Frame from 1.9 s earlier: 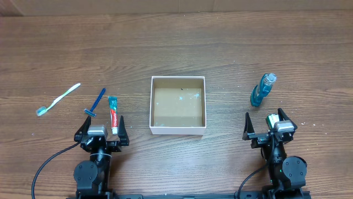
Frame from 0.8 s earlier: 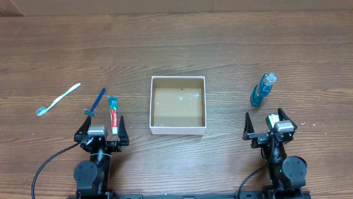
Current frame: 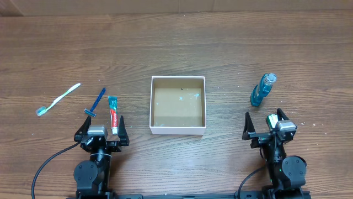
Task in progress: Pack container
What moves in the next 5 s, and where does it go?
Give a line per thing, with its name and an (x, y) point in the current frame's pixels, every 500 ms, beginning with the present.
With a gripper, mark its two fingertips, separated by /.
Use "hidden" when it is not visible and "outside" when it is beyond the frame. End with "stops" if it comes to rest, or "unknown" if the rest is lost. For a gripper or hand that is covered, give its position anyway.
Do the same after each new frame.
blue mouthwash bottle: (263, 90) (263, 90) (263, 90) (263, 90) (263, 90) (263, 90) (263, 90) (262, 90) (258, 83) (224, 71) (182, 90)
robot's left gripper: (91, 117)/(121, 117) (87, 118)/(118, 116) (81, 102)/(114, 98) (86, 96)/(118, 92) stops
robot's right gripper: (248, 113)/(277, 110) (251, 104)/(280, 105) (275, 70)/(304, 81) (264, 69)/(294, 77) (252, 77)/(279, 84) (250, 81)/(275, 87) (252, 82)/(271, 87) (257, 83)/(268, 86) (259, 85)/(269, 87) (217, 73)/(227, 71) (176, 88)/(186, 86)

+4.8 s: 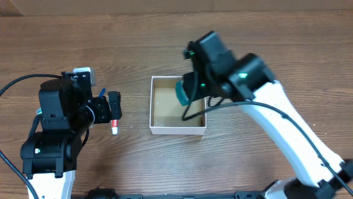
blue mouthwash bottle: (186, 89) (176, 90) (170, 92) stops
green and white soap packet: hidden hidden hidden hidden hidden (278, 127) (278, 127) (278, 127) (278, 127) (277, 122) (276, 108)
robot's right gripper: (186, 87)/(196, 84) (169, 84)/(178, 83) (166, 88)/(179, 86) (162, 90)/(179, 87) (196, 47)/(231, 46) (294, 67)/(328, 85) (270, 103)/(297, 115) (263, 121)/(289, 126) (261, 121)/(286, 126) (265, 124)/(282, 128) (266, 121)/(277, 124)

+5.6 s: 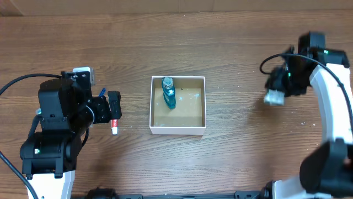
green and white soap packet: (275, 92) (196, 80) (190, 90) (190, 95) (190, 100) stops
red and teal toothpaste tube: (114, 115) (114, 115) (114, 115) (114, 115) (114, 115) (114, 115) (114, 115) (114, 115) (114, 115) (114, 112) (111, 105)
robot's left gripper: (86, 98)/(119, 94) (86, 98)/(119, 94) (86, 98)/(119, 95) (87, 99)/(119, 95) (87, 100)/(119, 97) (87, 102)/(119, 99) (91, 113)/(121, 107) (102, 118)/(128, 112) (105, 125)/(130, 119) (114, 122)/(120, 120) (113, 116)/(114, 116)
robot's right gripper: (266, 85)/(279, 87) (189, 78)/(202, 76) (182, 87)/(194, 87) (183, 92)/(195, 91) (185, 88)/(203, 87) (257, 57)/(288, 69) (281, 101)/(311, 120) (273, 108)/(301, 125) stops

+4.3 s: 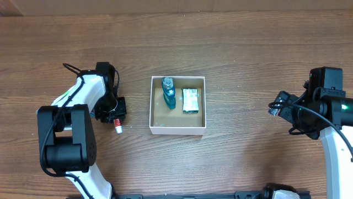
red and teal toothpaste tube: (115, 114) (113, 108) (123, 105) (153, 108) (183, 111) (183, 116) (183, 122) stops
blue razor: (96, 102) (96, 102) (96, 102) (96, 102) (96, 102) (96, 102) (96, 102) (96, 102) (97, 102) (100, 103) (110, 99)
robot's left gripper: (113, 123)/(122, 120) (115, 120)/(116, 120) (118, 90)/(119, 89) (186, 99)/(187, 100) (177, 108)/(178, 109) (169, 96)/(181, 108) (78, 73)/(108, 71) (83, 99)/(106, 97) (94, 103)/(114, 102) (101, 104)/(105, 104) (105, 105)/(106, 105)

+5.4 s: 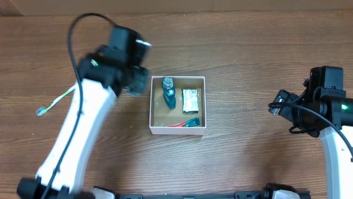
blue razor: (135, 79) (178, 107) (178, 109) (175, 110) stops
green and white toothbrush: (58, 100) (58, 100) (58, 100) (58, 100) (58, 100) (58, 100) (58, 100) (58, 100) (59, 101) (62, 105) (63, 108)
robot's left gripper: (136, 78)/(137, 79) (175, 102)/(176, 103) (175, 106)/(176, 107) (169, 103)/(178, 114) (61, 82)/(97, 76) (44, 110)/(51, 81) (61, 115)/(56, 90) (67, 113)/(59, 91) (67, 115)/(58, 98) (65, 111)/(62, 107) (62, 112)/(61, 110)

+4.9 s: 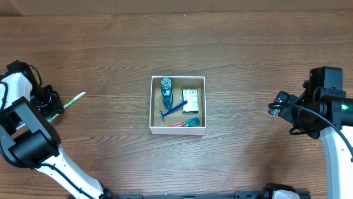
green and white toothbrush: (63, 108) (62, 108) (62, 109) (82, 81) (110, 64) (166, 88) (184, 105) (185, 112) (180, 117) stops
robot's left gripper: (63, 112)/(62, 109) (61, 114)/(59, 108) (60, 111)/(60, 111) (59, 92)/(59, 91) (115, 58)/(116, 58) (169, 84)/(170, 85) (187, 103)/(188, 103) (185, 110)/(186, 110) (181, 113)/(181, 114) (175, 100)/(185, 112) (119, 66)/(153, 75)
robot's right gripper: (273, 108)/(301, 124) (273, 108)/(301, 124) (273, 108)/(302, 124) (273, 107)/(302, 123) (273, 104)/(302, 120) (273, 104)/(302, 120) (273, 104)/(302, 120) (273, 105)/(302, 120) (273, 105)/(302, 120) (273, 103)/(302, 119) (252, 80)/(282, 87)

